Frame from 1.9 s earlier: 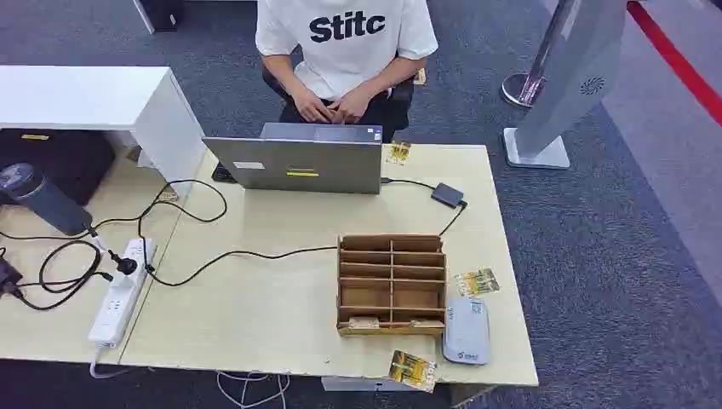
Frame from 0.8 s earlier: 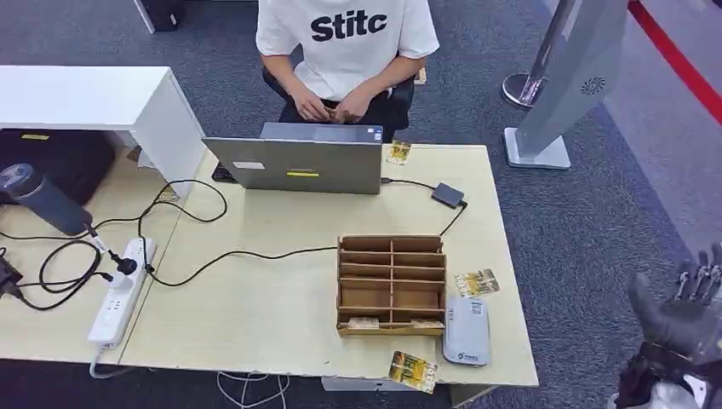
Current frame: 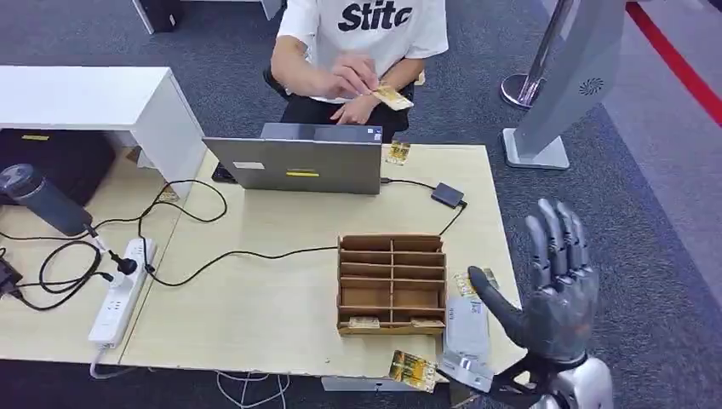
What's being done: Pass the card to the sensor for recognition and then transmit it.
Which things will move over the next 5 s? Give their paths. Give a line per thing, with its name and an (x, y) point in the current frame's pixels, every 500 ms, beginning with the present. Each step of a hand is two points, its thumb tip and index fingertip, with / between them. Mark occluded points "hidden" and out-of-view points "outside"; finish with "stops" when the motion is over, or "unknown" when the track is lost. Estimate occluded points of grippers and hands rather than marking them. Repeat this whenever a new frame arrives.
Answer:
yellow printed card: (391, 97) (401, 118) (410, 139) (414, 155) (418, 139) (417, 138) (470, 180) (523, 221) (538, 269) (528, 307) (512, 330)
right robot hand: (473, 270)/(531, 219) (451, 229)/(492, 164) (428, 187)/(453, 109) (415, 164)/(429, 79) (415, 142)/(421, 117) (417, 139)/(422, 126) (468, 181)/(473, 168) (518, 223)/(524, 210) (533, 271)/(538, 257) (526, 311)/(526, 292) (511, 334)/(508, 315)
human hand on the left: (368, 92)/(377, 87) (377, 111)/(385, 107) (386, 130)/(394, 126) (391, 144)/(399, 141) (396, 136)/(405, 131) (360, 86)/(373, 73) (319, 92)/(328, 91) (291, 106)/(296, 115) (302, 89)/(305, 99) stops
human hand on the right: (332, 118)/(338, 125) (340, 114)/(344, 124) (349, 111)/(350, 123) (354, 108)/(353, 122) (350, 110)/(350, 124) (340, 118)/(345, 126) (330, 115)/(335, 124) (316, 108)/(320, 118) (304, 89)/(308, 101) stops

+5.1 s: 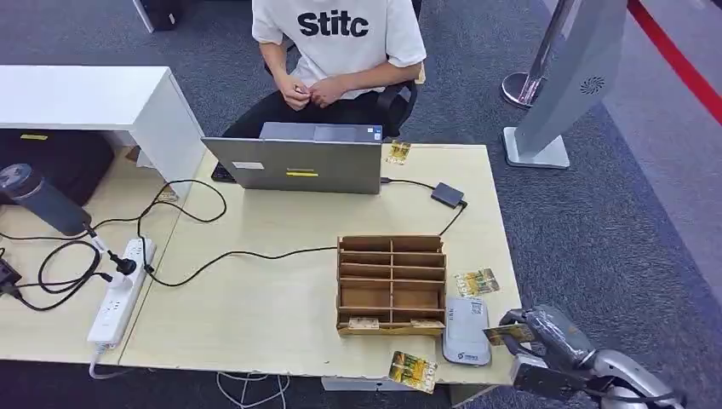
yellow printed card: (509, 334) (511, 337) (467, 260) (389, 174) (342, 136) hidden hidden hidden (396, 154) stops
right robot hand: (508, 338)/(504, 320) (509, 341)/(505, 323) (466, 265)/(461, 248) (389, 180)/(383, 162) (344, 140)/(335, 120) (328, 171)/(311, 93) (375, 237)/(376, 154) (406, 282)/(402, 206) (437, 327)/(428, 259) (442, 350)/(427, 288) (430, 359)/(407, 300)
human hand on the left: (307, 90)/(308, 99) (307, 92)/(310, 99) (306, 81)/(309, 90) (312, 84)/(315, 91) (326, 134)/(332, 132) (357, 106)/(368, 113) (385, 143)/(399, 147) (376, 123)/(386, 129) (367, 102)/(373, 112) (350, 99)/(351, 110) (328, 109)/(323, 118)
human hand on the right: (308, 89)/(312, 102) (310, 92)/(314, 103) (308, 96)/(313, 107) (312, 102)/(316, 113) (324, 106)/(327, 118) (309, 112)/(312, 122) (311, 112)/(314, 122) (325, 112)/(328, 122) (339, 113)/(343, 122) stops

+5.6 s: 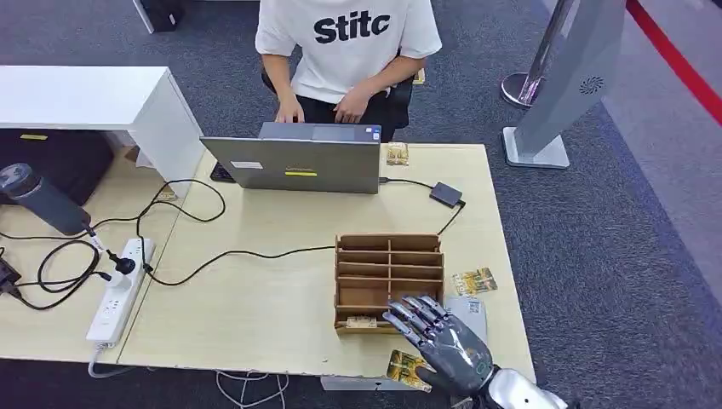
yellow printed card: hidden hidden (426, 325) (426, 325) (426, 325) (426, 323) (425, 319) (409, 291) (381, 246) (355, 159) (341, 123)
brown wooden organizer: (391, 285) (391, 285) (391, 285) (391, 285) (391, 285) (391, 285) (393, 285) (394, 279) (392, 270) stops
right robot hand: (416, 369)/(384, 315) (416, 364)/(385, 310) (428, 347)/(400, 290) (429, 346)/(404, 289) (430, 346)/(404, 288) (431, 336)/(416, 302) (432, 326)/(425, 311) (416, 296)/(407, 281) (388, 248)/(379, 233) (363, 156)/(354, 137) (348, 134)/(339, 105)
human hand on the left: (301, 120)/(290, 128) (301, 120)/(290, 128) (301, 120)/(290, 128) (300, 120)/(289, 128) (300, 120)/(289, 128) (300, 120)/(289, 128) (300, 120)/(289, 128) (305, 104)/(296, 113) (312, 79)/(307, 88) (341, 112)/(315, 150) (346, 103)/(334, 136)

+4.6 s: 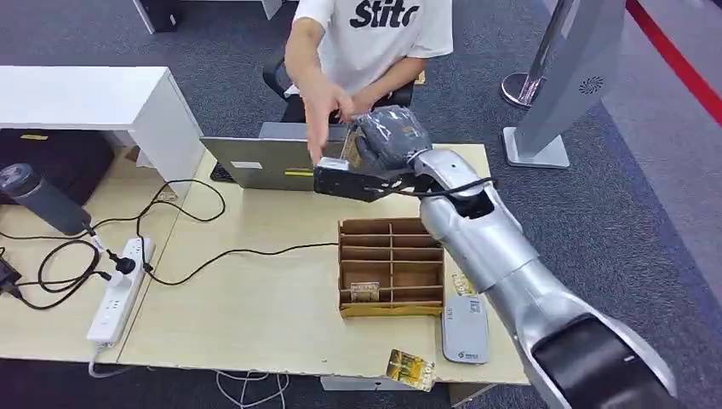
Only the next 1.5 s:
yellow printed card: (352, 146) (339, 119) hidden hidden
right robot hand: (360, 142)/(351, 122) (346, 133)/(337, 102) (466, 142)/(453, 121) (611, 153)/(594, 150)
human hand on the left: (345, 119)/(316, 162) (345, 100)/(333, 133) (366, 123)/(367, 143) (393, 158)/(408, 162)

